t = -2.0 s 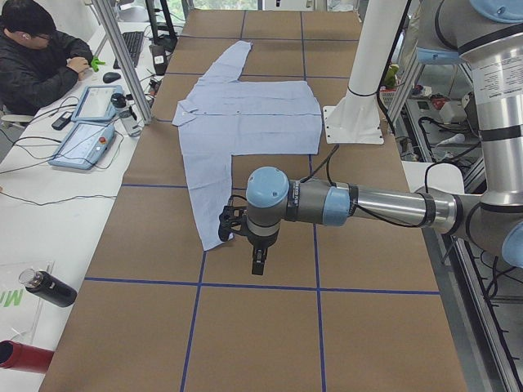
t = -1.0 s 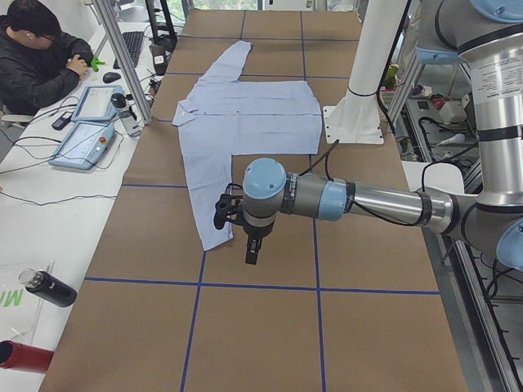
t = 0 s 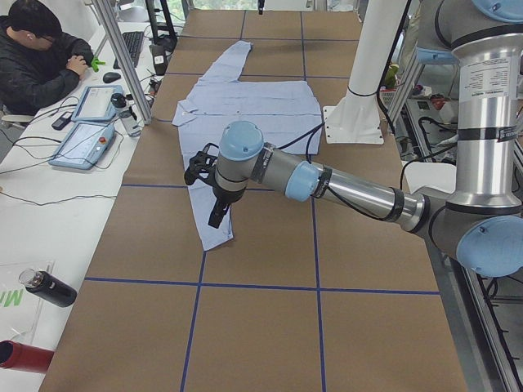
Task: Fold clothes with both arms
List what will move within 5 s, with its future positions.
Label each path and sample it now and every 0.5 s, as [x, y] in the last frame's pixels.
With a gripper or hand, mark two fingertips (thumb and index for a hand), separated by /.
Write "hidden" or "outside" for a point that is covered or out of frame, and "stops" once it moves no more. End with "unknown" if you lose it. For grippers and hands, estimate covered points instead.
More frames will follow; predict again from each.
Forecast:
hand on the left: [80, 57]/[86, 63] [80, 57]/[86, 63] [73, 55]/[77, 59] [62, 52]/[63, 53] [52, 49]/[49, 47] [49, 48]/[46, 45] [49, 49]/[48, 45] [51, 50]/[50, 46] [52, 51]/[52, 46] [66, 54]/[70, 54] [79, 57]/[87, 62]
hand on the right: outside outside outside outside [69, 76]/[74, 81] [69, 76]/[74, 81] [69, 76]/[74, 81] [70, 76]/[74, 81] [70, 77]/[74, 81] [68, 71]/[68, 76] [66, 65]/[63, 71]
robot's right gripper: [261, 14]/[261, 8] [253, 28]/[251, 22] [251, 37]/[249, 31] [253, 43]/[249, 36] [251, 44]/[248, 38] [249, 44]/[246, 40] stops

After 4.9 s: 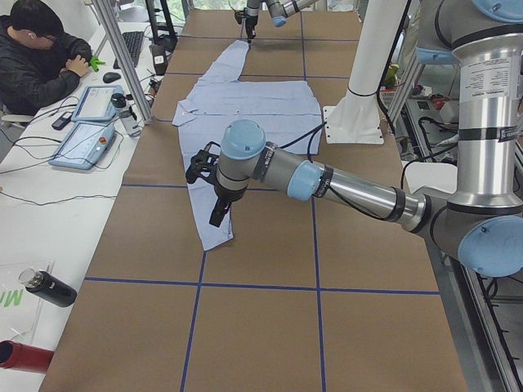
hand on the left: [78, 56]/[87, 61] [79, 59]/[87, 64] [81, 61]/[89, 66] [85, 64]/[92, 68] [88, 67]/[95, 70] [89, 68]/[95, 71] stops
hand on the right: [66, 65]/[63, 71] [67, 66]/[62, 72] [72, 66]/[70, 72] [79, 65]/[81, 70] [87, 64]/[93, 69] stops
robot's right gripper: [249, 43]/[249, 43] [248, 40]/[248, 40] [249, 40]/[248, 38] [250, 42]/[248, 37] [250, 47]/[246, 42] [251, 47]/[246, 42] [251, 46]/[246, 41] [250, 45]/[246, 42] [247, 42]/[246, 42] [241, 35]/[241, 35] [232, 30]/[232, 30]

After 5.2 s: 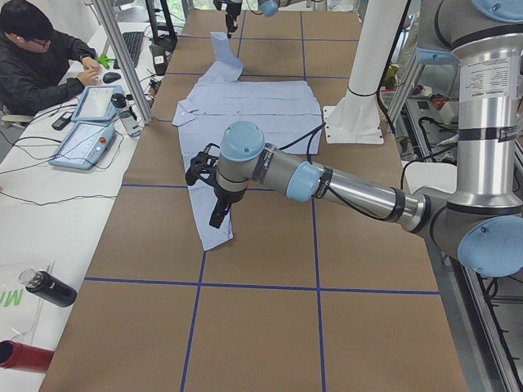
robot's right gripper: [229, 38]/[229, 38] [224, 64]/[224, 64] [213, 71]/[213, 71] [222, 90]/[222, 90] [216, 111]/[217, 105] [216, 112]/[218, 99] [218, 111]/[220, 102] [223, 118]/[226, 110] [224, 122]/[226, 114] [224, 126]/[226, 118] [223, 126]/[225, 122]

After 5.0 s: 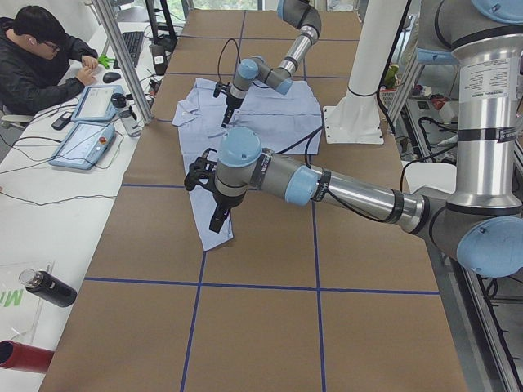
robot's left gripper: [217, 227]/[229, 202] [217, 227]/[229, 202] [217, 228]/[230, 202] [217, 228]/[230, 202] [218, 228]/[230, 202] [218, 228]/[230, 202] [214, 220]/[228, 195] [212, 211]/[228, 188] [213, 211]/[225, 188] [199, 232]/[207, 208] [206, 243]/[211, 220]
robot's right gripper: [223, 126]/[225, 122] [223, 124]/[223, 124] [221, 125]/[221, 125] [224, 128]/[224, 128] [225, 131]/[225, 130] [221, 129]/[224, 121] [215, 110]/[219, 99] [225, 66]/[225, 56] [241, 26]/[237, 18] [257, 2]/outside outside

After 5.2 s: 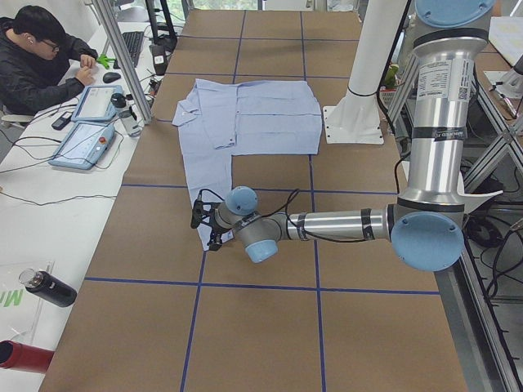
light blue shirt: [239, 134] [239, 134] [239, 134] [239, 134] [239, 134] [239, 134] [239, 134] [239, 133] [241, 130] [242, 127] [244, 124]
robot's left gripper: [210, 244]/[213, 220] [216, 239]/[218, 216] [222, 239]/[224, 216] [223, 243]/[224, 220] [224, 244]/[225, 221] [225, 245]/[226, 225] [224, 238]/[225, 230] [223, 225]/[224, 223] [219, 201]/[219, 199] [219, 151]/[219, 150] [231, 112]/[231, 111]

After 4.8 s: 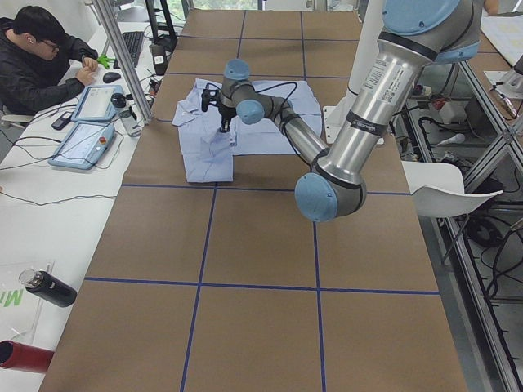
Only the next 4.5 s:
robot's left gripper: [225, 128]/[225, 127] [232, 100]/[232, 99] [226, 87]/[226, 86] [230, 84]/[230, 83] [233, 81]/[232, 77] [235, 75]/[231, 62] [237, 78]/[234, 64] [251, 94]/[250, 78] [270, 111]/[270, 94] [287, 128]/[288, 111]
robot's right gripper: outside outside outside outside outside outside outside [257, 12]/[256, 7] [269, 29]/[268, 24] [285, 43]/[285, 37]

